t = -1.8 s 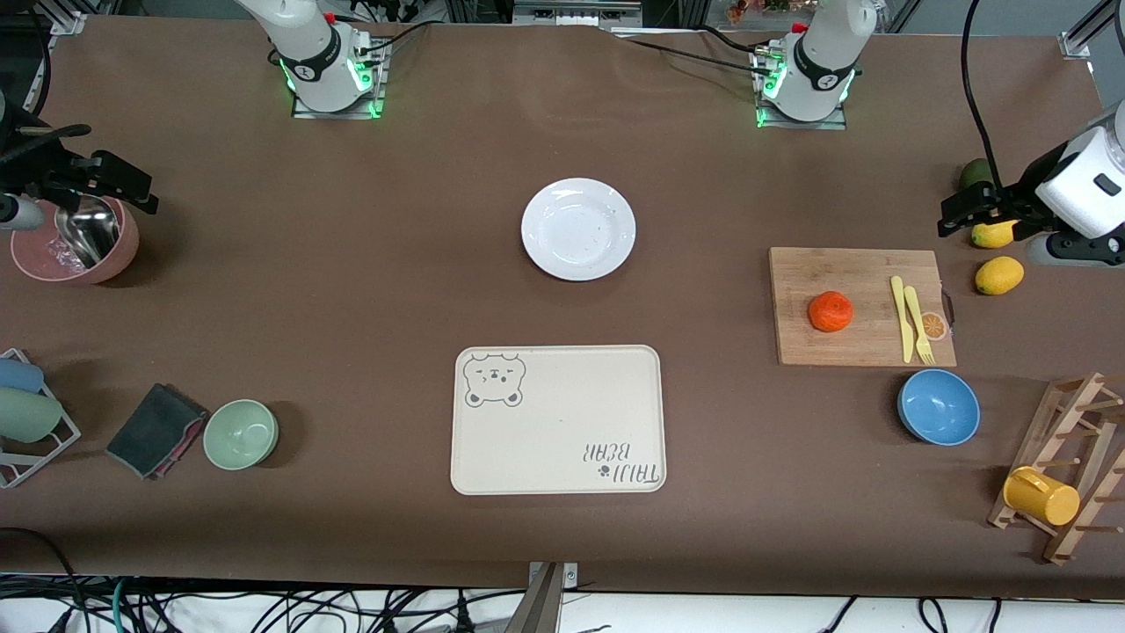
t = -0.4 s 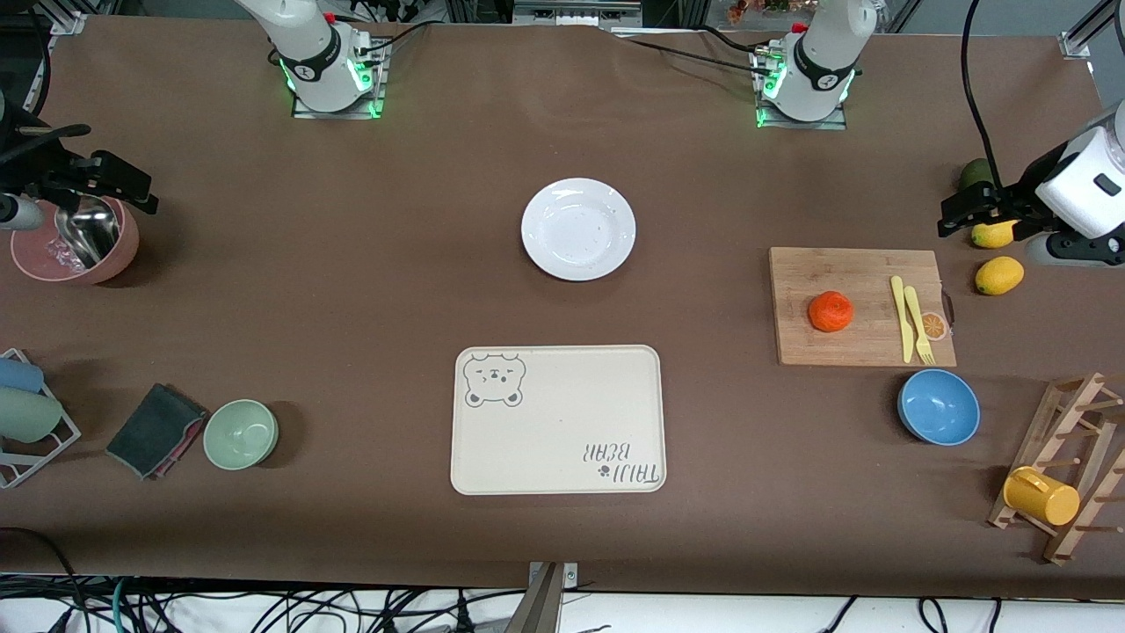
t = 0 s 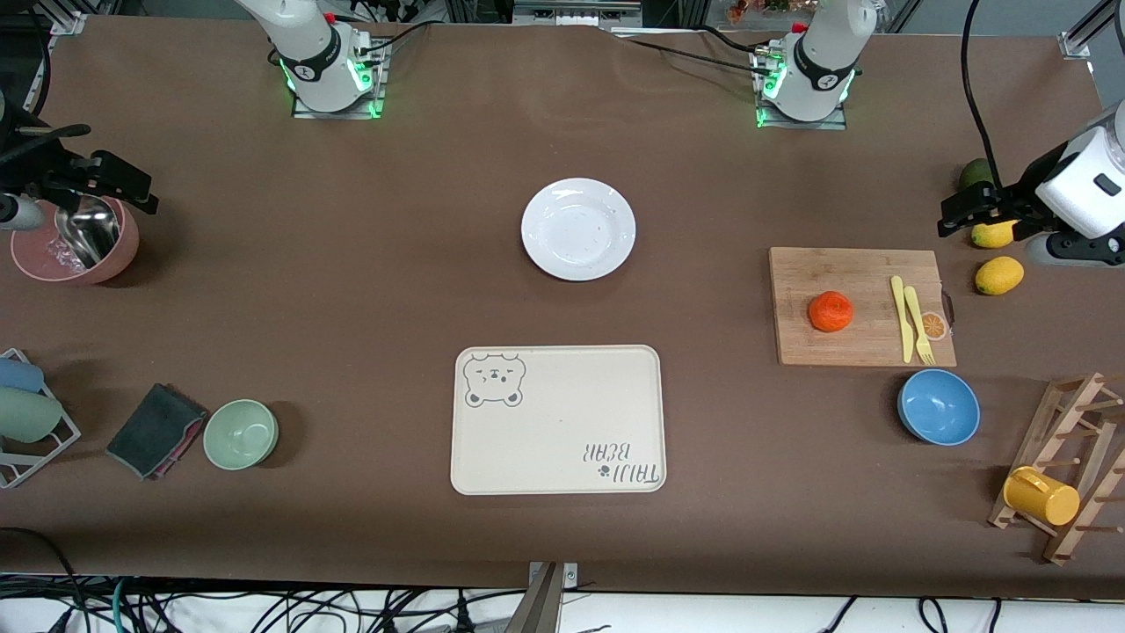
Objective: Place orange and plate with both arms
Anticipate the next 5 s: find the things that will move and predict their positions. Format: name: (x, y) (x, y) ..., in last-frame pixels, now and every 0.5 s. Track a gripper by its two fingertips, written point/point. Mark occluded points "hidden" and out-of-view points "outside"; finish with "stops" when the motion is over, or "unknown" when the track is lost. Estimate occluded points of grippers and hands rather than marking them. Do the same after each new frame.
robot's left gripper: (943, 229)/(1012, 233) (943, 229)/(1012, 233) (943, 229)/(1012, 233) (943, 229)/(1012, 233) (943, 229)/(1012, 233) (943, 229)/(1012, 233) (947, 230)/(1016, 233) (905, 250)/(969, 256) (840, 294)/(892, 300) (827, 313)/(876, 318) (815, 316)/(861, 319)
robot's right gripper: (81, 205)/(152, 207) (83, 207)/(153, 209) (84, 208)/(154, 210) (85, 208)/(156, 210) (96, 216)/(166, 217) (96, 217)/(166, 217) (99, 223)/(169, 223) (97, 226)/(167, 227) (98, 226)/(168, 226) (96, 232)/(166, 232) (91, 242)/(161, 243)

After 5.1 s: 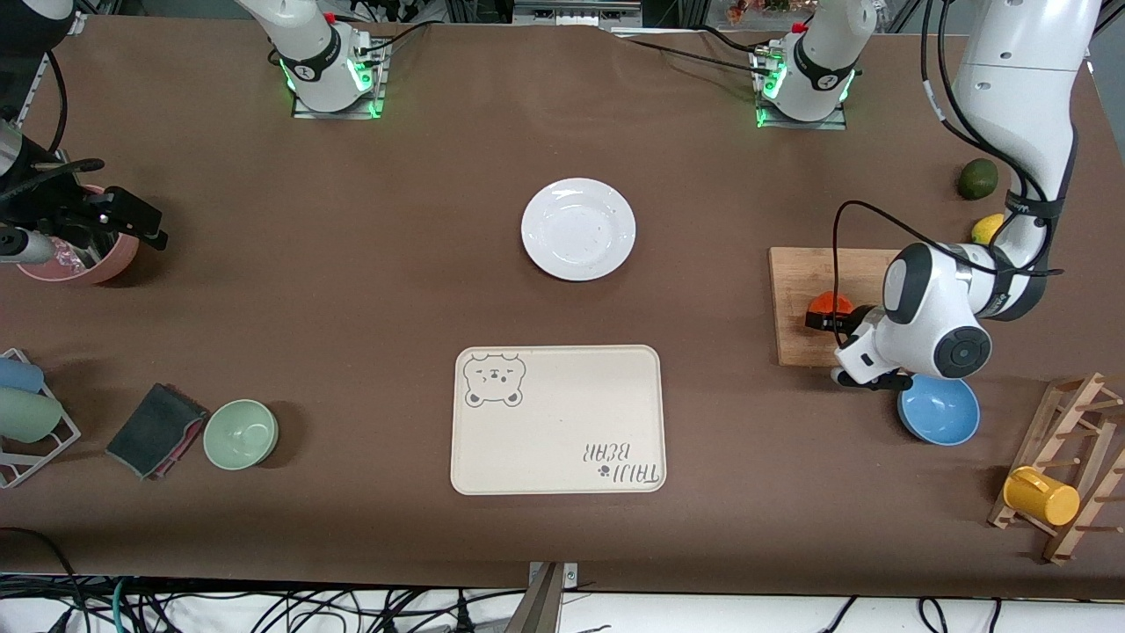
orange: (830, 311) (795, 296) (701, 257) (581, 217) (560, 214) (567, 220) stops
robot's left gripper: (812, 316)/(857, 320) (806, 314)/(838, 313) (691, 268)/(723, 256) (555, 232)/(583, 214) (546, 226)/(573, 210) (556, 229)/(583, 214) (571, 250)/(608, 225) (710, 296)/(759, 278) (867, 330)/(922, 324) (903, 318)/(963, 313) (917, 308)/(978, 300)
robot's right gripper: (91, 242)/(160, 243) (85, 241)/(154, 243) (82, 240)/(151, 243) (75, 239)/(144, 243) (75, 239)/(144, 243) (71, 239)/(140, 243) (71, 235)/(140, 239) (79, 228)/(147, 232) (178, 227)/(227, 220) (300, 256)/(326, 253) (416, 269)/(441, 264)

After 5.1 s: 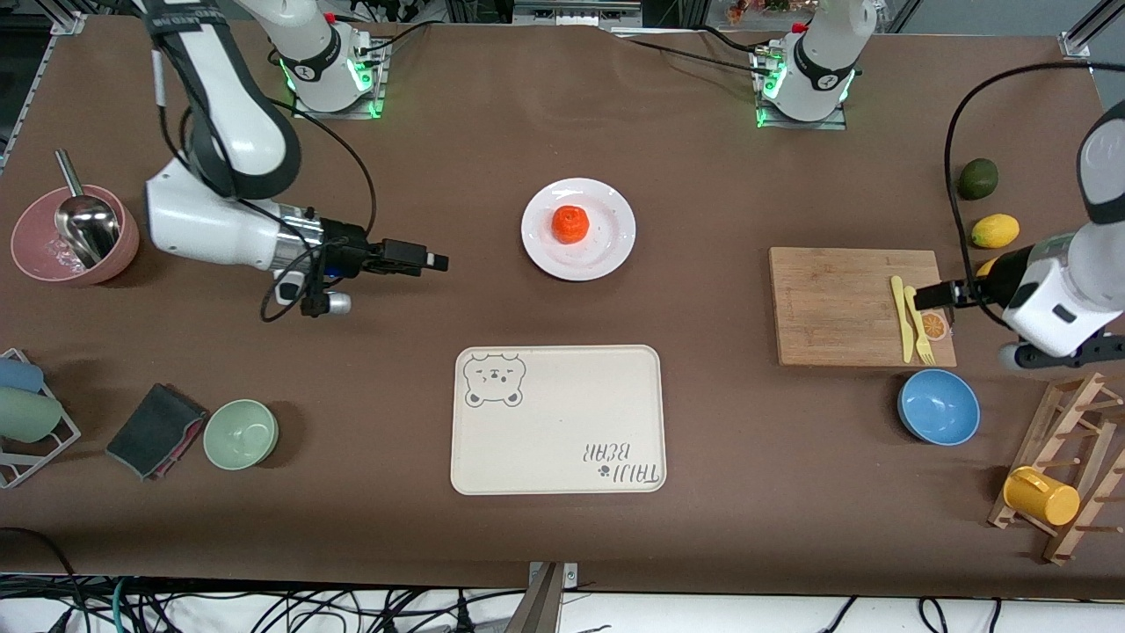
orange: (569, 223) (569, 223) (569, 223) (569, 223) (570, 223) (571, 223) (571, 224) (574, 230) (578, 253) (574, 282) (548, 322)
white plate: (578, 229) (578, 229) (578, 229) (578, 229) (579, 229) (580, 229) (582, 229) (583, 235) (587, 260) (584, 289) (559, 330)
robot's left gripper: (920, 300)/(981, 294) (936, 245)/(1003, 249) (930, 246)/(995, 250) (935, 246)/(1002, 251) (943, 247)/(1010, 250) stops
robot's right gripper: (423, 270)/(448, 264) (476, 277)/(500, 272) (490, 265)/(512, 255) (507, 260)/(526, 244) (521, 252)/(535, 239) (537, 239)/(542, 235) (537, 240)/(539, 238) (538, 244)/(539, 243) (542, 267)/(543, 266) (533, 296)/(534, 295) (498, 335)/(499, 335)

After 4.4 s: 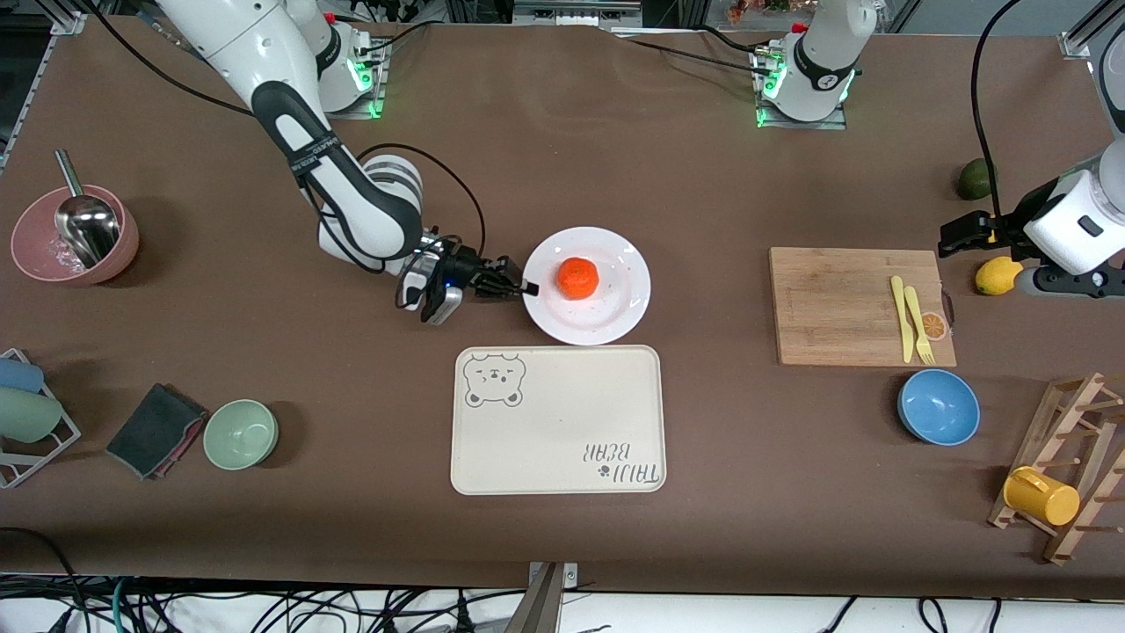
orange: (577, 278) (551, 318) (525, 358) (529, 386) (539, 412) stops
white plate: (587, 285) (561, 326) (536, 367) (539, 394) (548, 419) stops
robot's right gripper: (536, 293)/(537, 292) (501, 330)/(502, 329) (479, 375)/(480, 375) (482, 412)/(483, 412) (498, 425)/(499, 424) (500, 425)/(504, 423) (474, 436)/(499, 421) (426, 431)/(463, 407) (298, 369)/(346, 344) (228, 293)/(289, 282) (183, 228)/(244, 226)

